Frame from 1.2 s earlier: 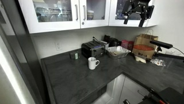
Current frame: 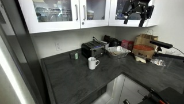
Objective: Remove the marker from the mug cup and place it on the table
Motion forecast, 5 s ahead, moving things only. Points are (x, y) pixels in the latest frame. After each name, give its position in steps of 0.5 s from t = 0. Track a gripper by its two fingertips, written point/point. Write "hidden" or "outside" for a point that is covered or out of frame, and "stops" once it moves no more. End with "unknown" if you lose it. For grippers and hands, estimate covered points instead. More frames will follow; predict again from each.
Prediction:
gripper: (139, 27)/(125, 24) (129, 30)/(117, 28) (103, 40)/(93, 39) (98, 49)/(90, 49) (96, 54)/(88, 55) (95, 57)/(89, 57) (95, 57)/(90, 57) (94, 58)/(90, 58) (94, 60)/(90, 60) (94, 61)/(90, 61) (92, 60)/(91, 60)

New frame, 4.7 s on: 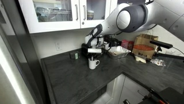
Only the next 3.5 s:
red-capped marker: (93, 62) (92, 61) (94, 56) (97, 52) (103, 56) (107, 62) (107, 65) (108, 68)
gripper: (93, 61)/(91, 61) (92, 59)/(90, 59) (95, 55)/(93, 55) (97, 50)/(95, 49) (106, 53)/(104, 53) (109, 62)/(107, 62) (111, 63)/(109, 64) (110, 60)/(104, 61)

